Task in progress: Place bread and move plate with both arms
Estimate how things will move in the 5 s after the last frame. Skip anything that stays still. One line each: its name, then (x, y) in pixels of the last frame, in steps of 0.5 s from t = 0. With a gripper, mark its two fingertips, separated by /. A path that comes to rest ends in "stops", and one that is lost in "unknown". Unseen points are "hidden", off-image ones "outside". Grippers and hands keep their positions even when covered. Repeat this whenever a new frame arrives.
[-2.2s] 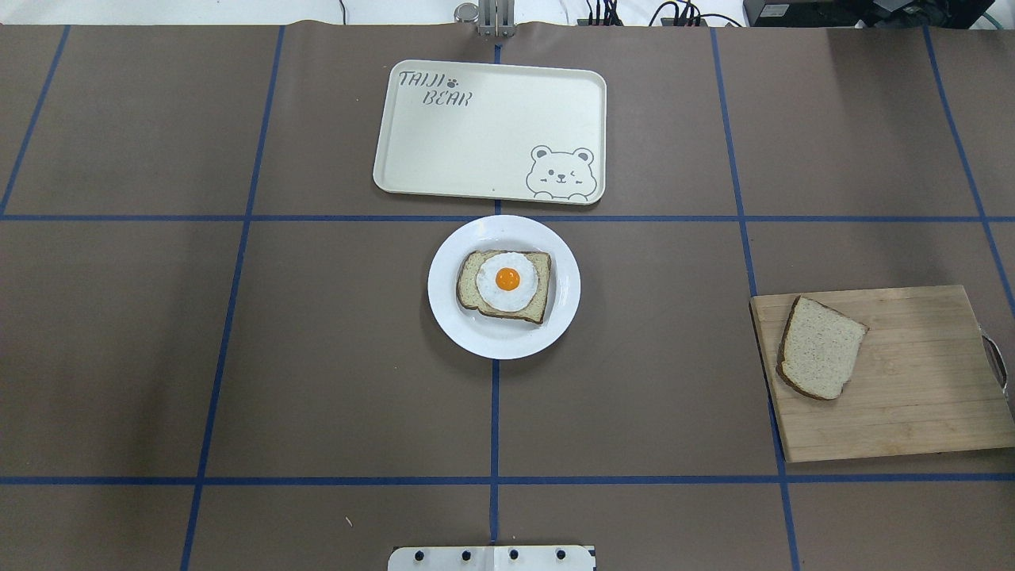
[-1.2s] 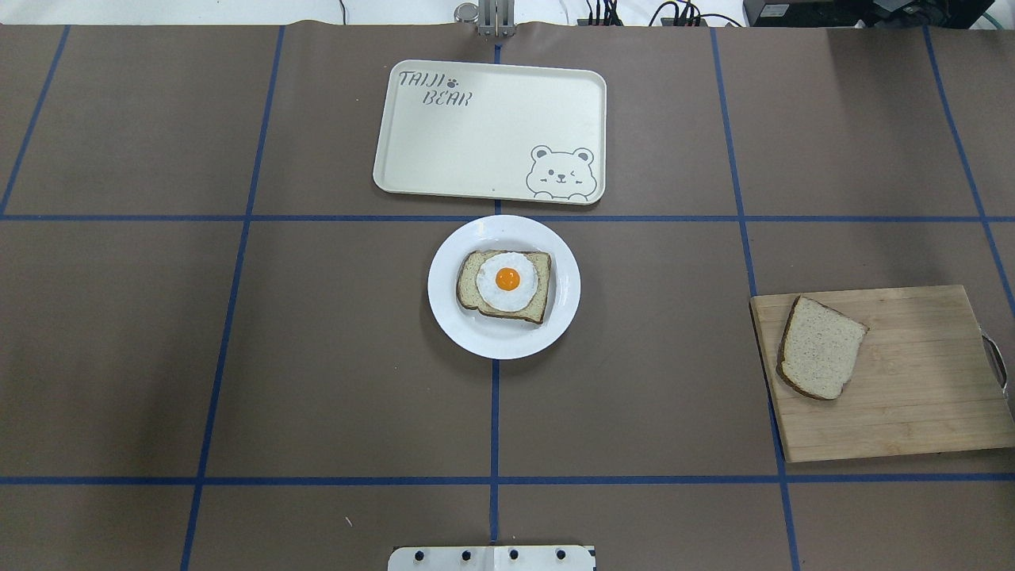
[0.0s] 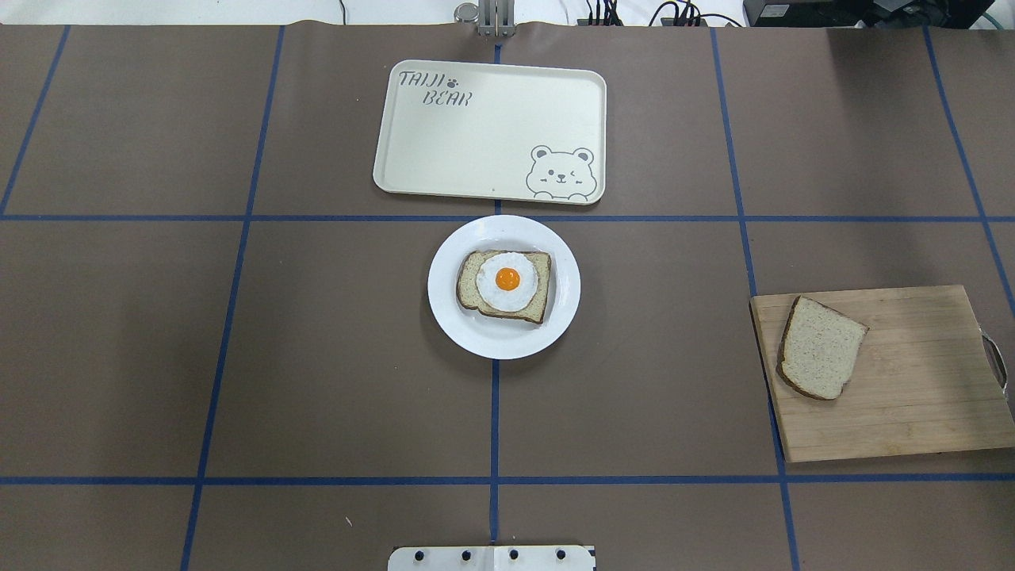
robot's right gripper: outside outside (919, 196)/(975, 203) (854, 265)/(901, 279) (835, 299)/(871, 309) (844, 319)/(881, 326) (845, 326)/(872, 331) (843, 329)/(863, 333) (846, 334)/(850, 334) (860, 322)/(862, 322) (874, 296)/(875, 296)

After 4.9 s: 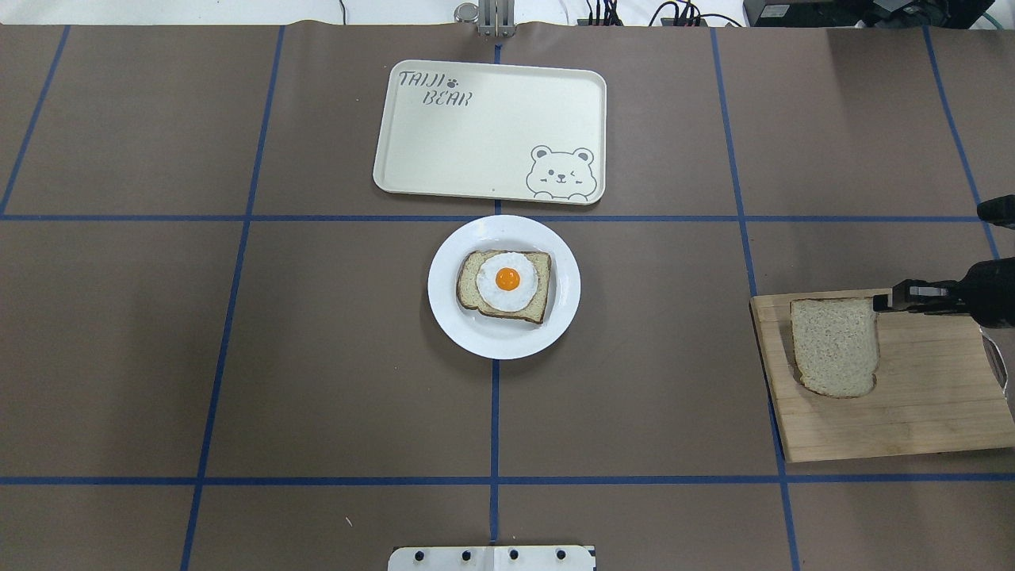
plain bread slice: (834, 344) (780, 298) (726, 252) (648, 216) (525, 208) (496, 216) (493, 218) (490, 221) (498, 249) (496, 277) (500, 283)
robot's right gripper: (874, 303)/(875, 303) (875, 262)/(876, 262) (815, 200)/(816, 200) (672, 168)/(672, 169) (548, 182)/(549, 183) (531, 206)/(531, 207) (504, 201)/(505, 202) (530, 226)/(530, 227) (539, 270)/(539, 271) (536, 302)/(537, 303) (545, 265)/(562, 283)

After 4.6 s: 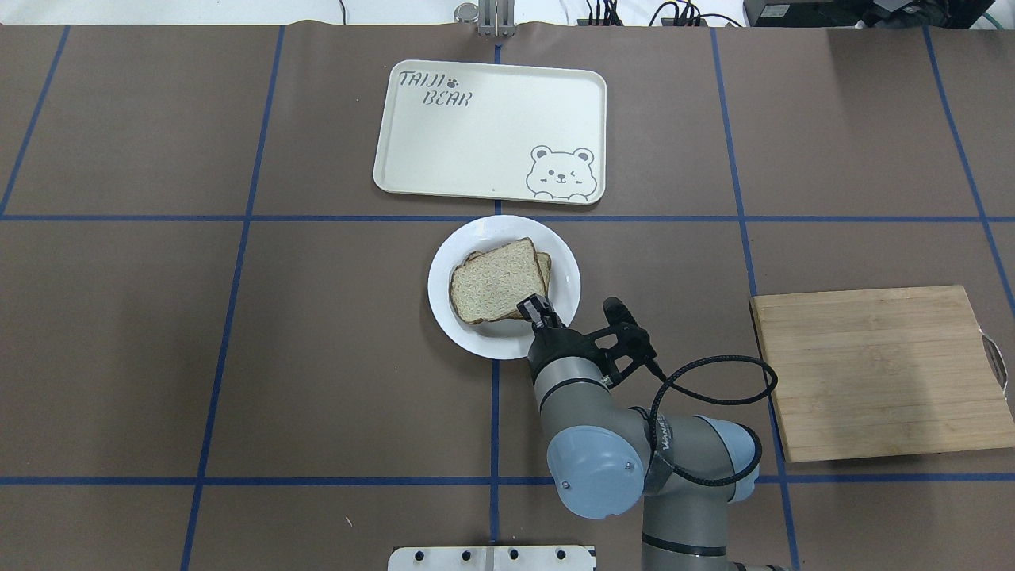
robot's left gripper: outside outside outside outside (115, 144)/(157, 125) (280, 234)/(317, 206) (379, 295)/(412, 268) (432, 312)/(461, 290) (442, 311)/(464, 294) (447, 309)/(464, 297) (453, 307)/(461, 301)
robot's right gripper: (540, 301)/(541, 302) (551, 241)/(580, 269) (628, 152)/(684, 181) (803, 100)/(868, 100) (1011, 105)/outside outside outside stops

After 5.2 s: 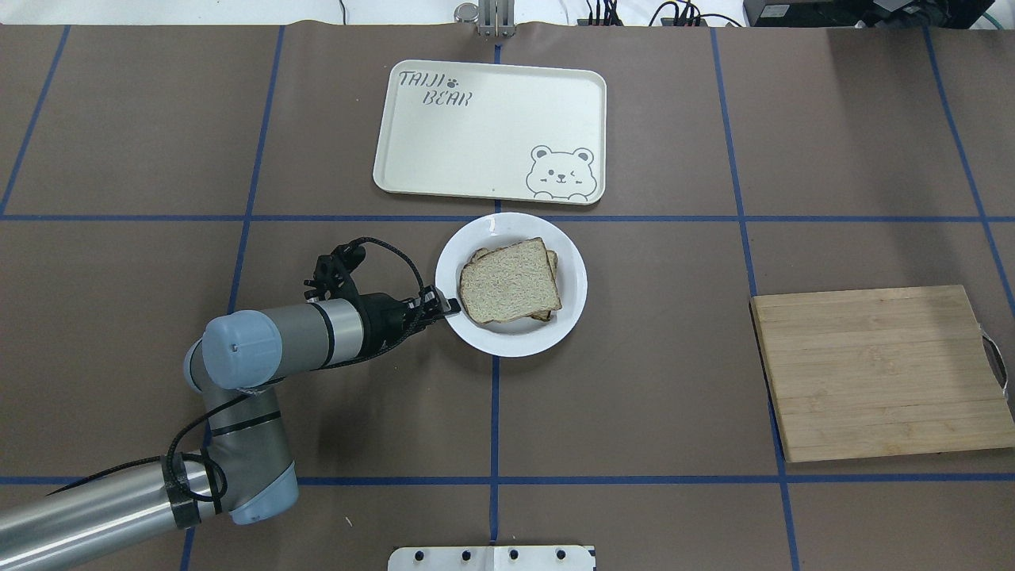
plain bread slice: (509, 281) (518, 276) (507, 214) (494, 145) (485, 90) (492, 96) (499, 103) stops
white round plate: (511, 284) (517, 280) (503, 217) (488, 149) (477, 95) (483, 100) (490, 106) stops
bread slice with fried egg: (511, 282) (517, 279) (504, 218) (490, 150) (480, 96) (487, 103) (493, 109) stops
robot's left gripper: (455, 306)/(459, 302) (462, 301)/(464, 300) (465, 264)/(466, 261) (443, 178)/(444, 176) (446, 123)/(447, 120) (465, 127)/(466, 124) (448, 161)/(472, 132) (372, 190)/(417, 167) (162, 124)/(224, 134) outside outside

